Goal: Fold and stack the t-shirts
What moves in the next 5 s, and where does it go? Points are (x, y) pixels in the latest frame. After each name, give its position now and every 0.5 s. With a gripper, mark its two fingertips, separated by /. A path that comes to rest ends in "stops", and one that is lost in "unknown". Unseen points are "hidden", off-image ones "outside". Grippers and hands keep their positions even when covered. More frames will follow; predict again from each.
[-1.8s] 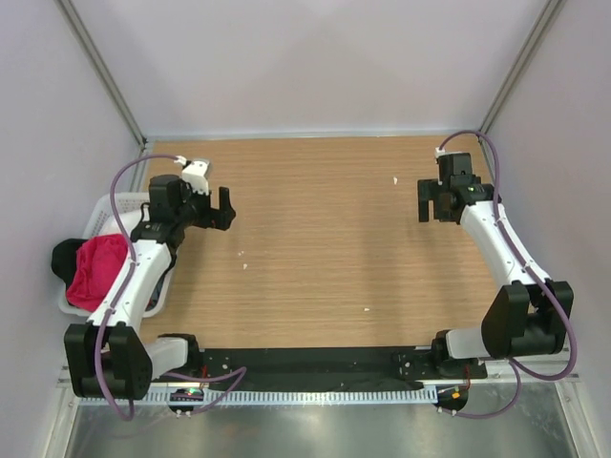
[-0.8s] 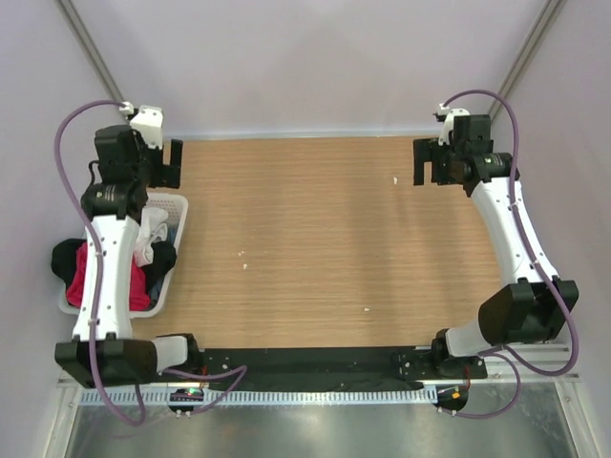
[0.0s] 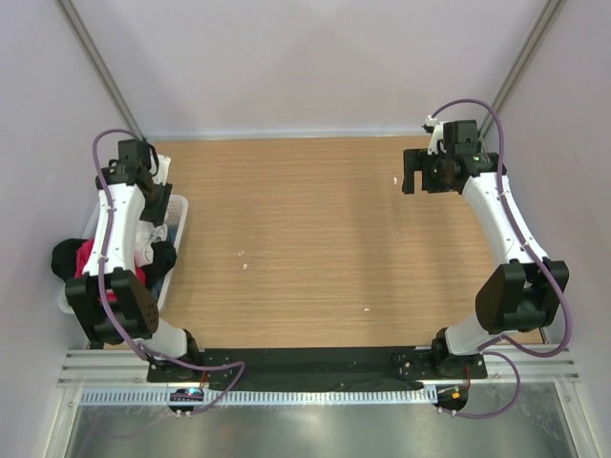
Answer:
white t-shirt: (136, 233) (136, 233) (164, 159) (275, 177) (312, 207) (339, 229) (339, 229) (339, 229) (339, 229) (340, 228) (336, 225)
robot's left gripper: (136, 221)/(154, 224) (145, 229)/(146, 229) (135, 109)/(135, 109) (271, 130)/(271, 130) (268, 174)/(294, 197) (240, 195)/(266, 205) (240, 219)/(258, 220) (230, 225)/(248, 227) (224, 225)/(242, 226) (223, 224)/(242, 225) (227, 210)/(246, 210)
robot's right gripper: (404, 189)/(437, 187) (404, 193)/(437, 191) (408, 191)/(441, 189) (430, 186)/(466, 186) (423, 203)/(454, 199) (372, 186)/(395, 174) (299, 213)/(309, 193) (295, 235)/(305, 217) (287, 235)/(297, 220) (297, 226)/(297, 226) (324, 168)/(324, 168)

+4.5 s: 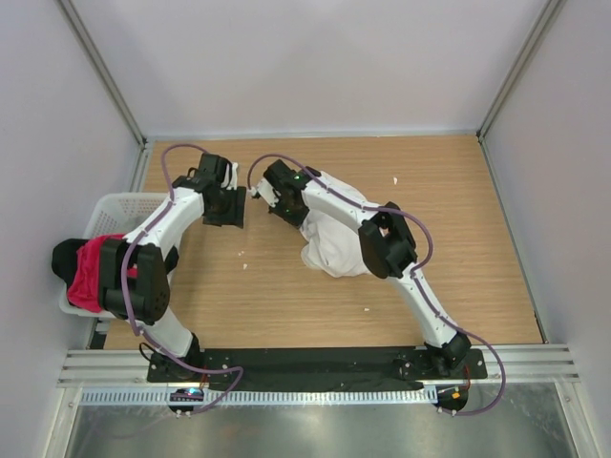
white t-shirt: (340, 228) (336, 225) (341, 227) (350, 232) (350, 232) (352, 230) (353, 235) stops
robot's left gripper: (223, 224)/(242, 225) (227, 210)/(246, 210) (260, 196)/(274, 196) (289, 218)/(299, 218) (290, 226)/(298, 225) (301, 215)/(301, 215) (321, 160)/(321, 160) (341, 191)/(356, 194) (286, 206)/(308, 214) (282, 214)/(303, 222) (277, 218)/(298, 226)
robot's right gripper: (297, 226)/(297, 226) (324, 168)/(324, 168) (377, 160)/(377, 160) (396, 175)/(396, 175) (400, 173)/(400, 173) (405, 174)/(405, 174) (417, 218)/(420, 216) (402, 204)/(425, 194) (385, 212)/(400, 207) (392, 208)/(403, 211) (388, 211)/(396, 214)

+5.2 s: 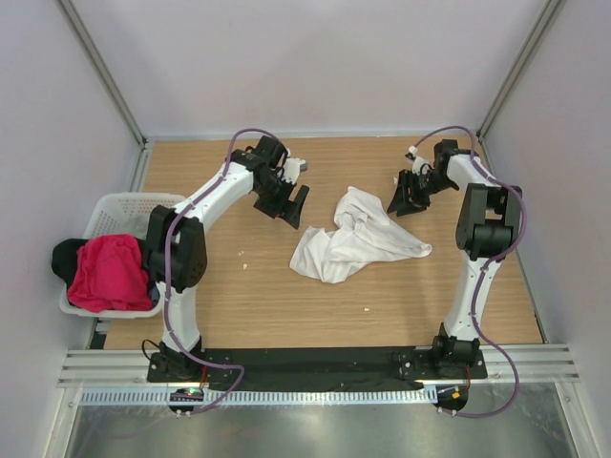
white t-shirt: (355, 239) (355, 239) (355, 238) (356, 237) (356, 237) (356, 237) (356, 224) (358, 194) (335, 203) stops
robot's left gripper: (276, 218)/(297, 226) (276, 218)/(297, 227) (276, 218)/(297, 227) (286, 217)/(305, 224) (297, 226)/(311, 230) (313, 237)/(314, 238) (288, 190)/(288, 190) (273, 160)/(275, 161) (253, 173)/(270, 182) (262, 178)/(277, 183) (275, 152)/(291, 158)
robot's right gripper: (388, 212)/(396, 214) (382, 216)/(390, 218) (384, 220)/(385, 220) (389, 199)/(389, 199) (392, 197)/(392, 197) (392, 198)/(392, 198) (400, 165)/(400, 165) (420, 129)/(420, 129) (412, 174)/(412, 174) (409, 170)/(409, 170) (409, 192)/(409, 192)

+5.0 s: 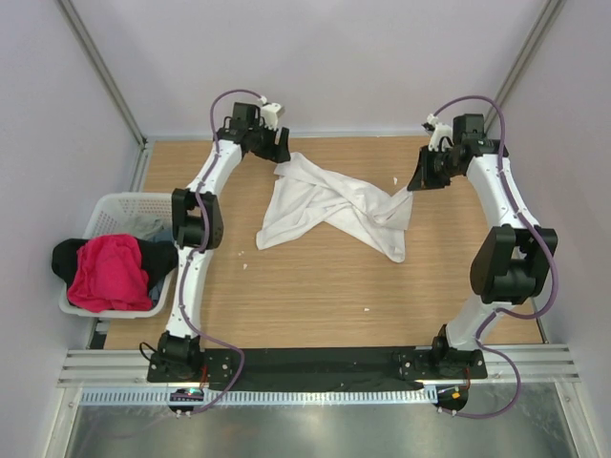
white t-shirt: (331, 205) (331, 205) (331, 206) (329, 209) (329, 209) (329, 209) (329, 209) (327, 211) (344, 182) (350, 182) (360, 216)
robot's left gripper: (274, 152)/(290, 158) (285, 156)/(298, 159) (290, 172)/(291, 173) (277, 163)/(288, 164) (271, 196)/(279, 195) (273, 186)/(281, 186) (279, 188)/(283, 188) (274, 180)/(274, 180) (249, 128)/(249, 128) (219, 138)/(219, 138) (187, 140)/(187, 140)
robot's right gripper: (409, 189)/(409, 189) (411, 199)/(411, 199) (412, 200)/(412, 200) (411, 202)/(411, 202) (410, 201)/(410, 201) (410, 202)/(410, 202) (410, 202)/(410, 202) (414, 200)/(414, 200) (474, 128)/(474, 128) (506, 118)/(506, 118) (564, 118)/(564, 118)

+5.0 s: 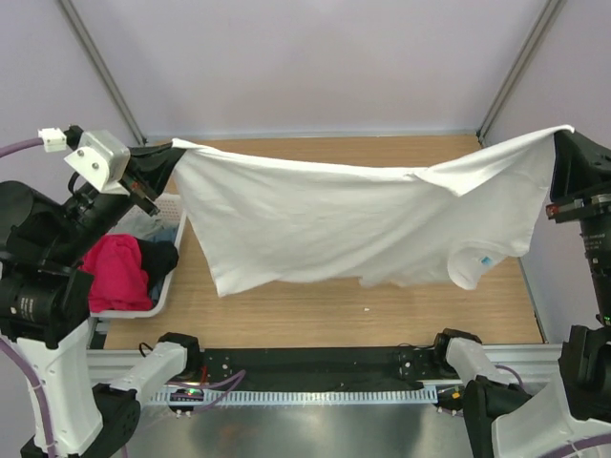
white t-shirt: (361, 212) (352, 251) (355, 235) (355, 226) (359, 228) (358, 234) (357, 238) stops
robot's left gripper: (185, 141)/(185, 141) (241, 171)/(241, 171) (264, 179)/(264, 179) (258, 163)/(258, 163) (271, 162)/(271, 162) (270, 180)/(270, 180) (268, 189)/(268, 189) (266, 212)/(266, 212) (261, 220)/(267, 222) (257, 199)/(271, 204) (269, 219)/(281, 222)
robot's right gripper: (563, 122)/(563, 122) (479, 129)/(479, 129) (417, 143)/(417, 143) (415, 144)/(415, 144) (428, 151)/(428, 151) (429, 170)/(429, 170) (432, 180)/(432, 180) (427, 198)/(427, 198) (424, 205)/(431, 205) (409, 195)/(420, 191) (384, 224)/(390, 220)

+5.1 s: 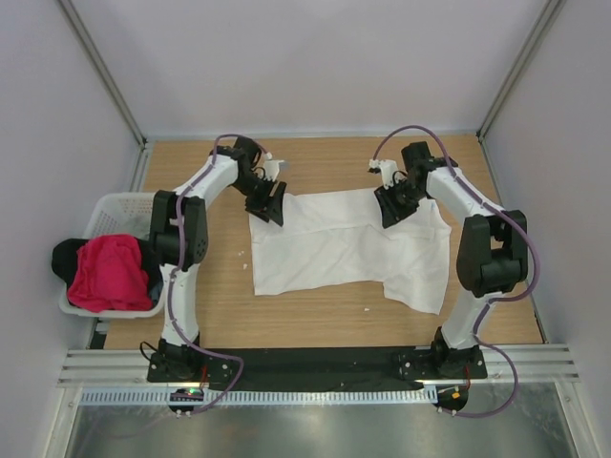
robot's right gripper: (384, 226)/(390, 222) (382, 232)/(388, 228) (387, 228)/(387, 228) (379, 225)/(380, 225) (387, 218)/(390, 215) (366, 236)/(368, 233) (371, 235)/(374, 231) (371, 235)/(374, 230) (370, 237)/(374, 232) (373, 238)/(373, 238) (364, 237)/(367, 234)

